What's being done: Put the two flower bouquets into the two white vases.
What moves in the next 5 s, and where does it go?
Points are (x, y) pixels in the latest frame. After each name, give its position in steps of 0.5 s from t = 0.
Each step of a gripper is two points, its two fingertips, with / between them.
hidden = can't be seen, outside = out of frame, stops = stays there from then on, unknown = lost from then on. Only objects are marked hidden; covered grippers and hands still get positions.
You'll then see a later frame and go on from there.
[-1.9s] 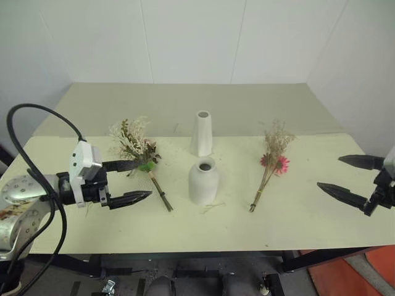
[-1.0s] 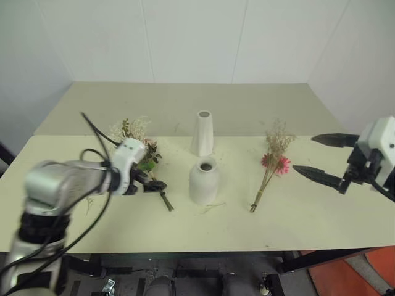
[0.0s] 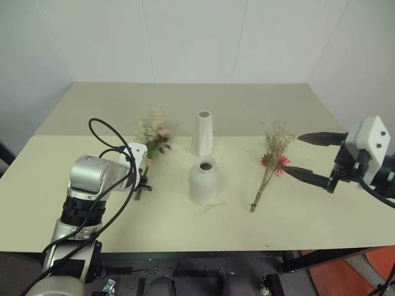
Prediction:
bouquet with pale pink roses: (151, 143) (147, 111) (143, 34) (207, 38) (214, 34) (220, 30) (214, 30) (216, 33) (217, 32) (217, 30) (218, 36)
left gripper: (139, 179)/(144, 179) (136, 156)/(141, 157) (157, 103)/(160, 105) (206, 112)/(210, 115) (211, 102)/(215, 104) (216, 91)/(219, 93) (210, 86)/(214, 88) (209, 87)/(213, 88) (210, 86)/(214, 88) (210, 84)/(214, 86) (209, 89)/(213, 90)
right gripper: (297, 138)/(280, 166) (295, 139)/(278, 167) (290, 142)/(275, 172) (290, 149)/(273, 177) (289, 149)/(271, 177) (288, 149)/(270, 177) (287, 153)/(267, 181) (289, 153)/(267, 179) (291, 150)/(267, 175) (289, 149)/(264, 173) (288, 153)/(263, 176)

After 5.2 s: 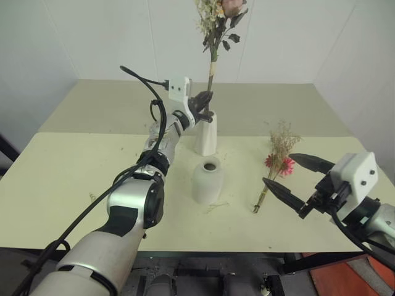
bouquet with pale pink roses: (218, 39) (224, 47) (218, 60) (211, 71) (206, 75) (209, 75) (205, 74) (203, 74) stops
bouquet with bright pink daisies: (277, 161) (277, 161) (276, 161) (275, 161) (273, 160) (275, 160) (272, 160) (264, 132) (252, 85) (232, 52) (197, 72)
left gripper: (209, 91)/(213, 92) (213, 97)/(217, 98) (203, 101)/(213, 105) (192, 102)/(210, 110) (174, 118)/(188, 133) (166, 139)/(169, 166) (167, 139)/(170, 167) (169, 138)/(172, 167) stops
right gripper: (288, 155)/(262, 178) (289, 157)/(264, 179) (289, 156)/(264, 178) (288, 155)/(263, 176) (289, 157)/(267, 174) (290, 162)/(271, 166) (270, 168)/(259, 171) (260, 146)/(251, 148) (248, 108)/(241, 110) (226, 79)/(220, 81) (200, 101)/(190, 103)

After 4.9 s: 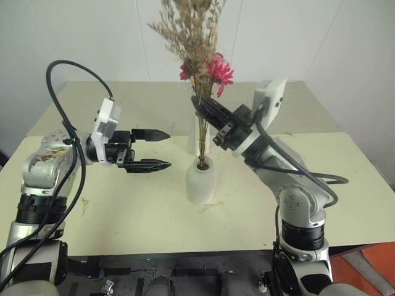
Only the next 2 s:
bouquet with bright pink daisies: (198, 65) (194, 99) (199, 105) stops
left gripper: (170, 136)/(172, 164) (170, 136)/(172, 164) (159, 141)/(160, 169) (148, 148)/(151, 176) (136, 158)/(142, 186)
right gripper: (198, 96)/(191, 97) (207, 121)/(187, 127) (235, 138)/(216, 156) (266, 156)/(249, 178) (295, 175)/(280, 197)

